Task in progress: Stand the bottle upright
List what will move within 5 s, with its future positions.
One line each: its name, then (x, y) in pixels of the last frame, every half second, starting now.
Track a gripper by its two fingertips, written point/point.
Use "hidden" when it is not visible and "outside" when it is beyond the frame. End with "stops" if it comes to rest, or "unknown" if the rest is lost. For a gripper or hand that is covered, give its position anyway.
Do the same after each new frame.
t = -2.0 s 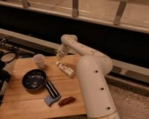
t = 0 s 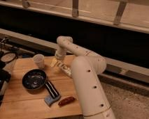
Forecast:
small bottle with white label: (65, 69) (65, 70) (65, 70) (64, 72) stops
robot's right gripper: (52, 69)/(61, 63) (52, 70)/(61, 65) (53, 69)/(59, 66) (54, 68)/(57, 66) (55, 65)/(55, 64) (52, 65)/(56, 62) (48, 70)/(54, 63) (49, 67)/(53, 62) (48, 70)/(54, 63) (49, 75)/(55, 68) (49, 75)/(57, 69)

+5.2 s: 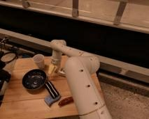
small bottle with white label: (64, 73) (64, 75) (64, 77) (64, 75) (63, 73) (64, 69) (63, 66) (62, 66) (62, 66) (61, 66) (60, 66)
robot's right gripper: (50, 76)/(58, 70) (51, 76)/(58, 71) (55, 75)/(56, 74) (55, 71)/(55, 70) (54, 63)/(55, 63) (54, 60)/(54, 59) (53, 58)/(53, 58) (52, 57)/(52, 56) (51, 56)/(51, 56) (50, 56)/(51, 56) (50, 57)/(50, 56)

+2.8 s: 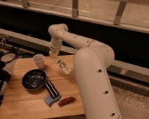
small bottle with white label: (63, 66) (62, 66) (62, 66) (61, 66) (61, 66) (60, 66) (59, 65) (59, 65) (58, 65) (57, 65) (57, 65)
robot's right gripper: (53, 58)/(53, 58) (52, 57)/(52, 57) (52, 56)/(52, 56) (51, 56)/(51, 56) (50, 57)/(51, 56) (49, 57)/(50, 57) (49, 58)/(49, 57) (49, 59)/(49, 58) (49, 59)/(49, 58) (48, 60)/(48, 59) (48, 61)/(48, 60)

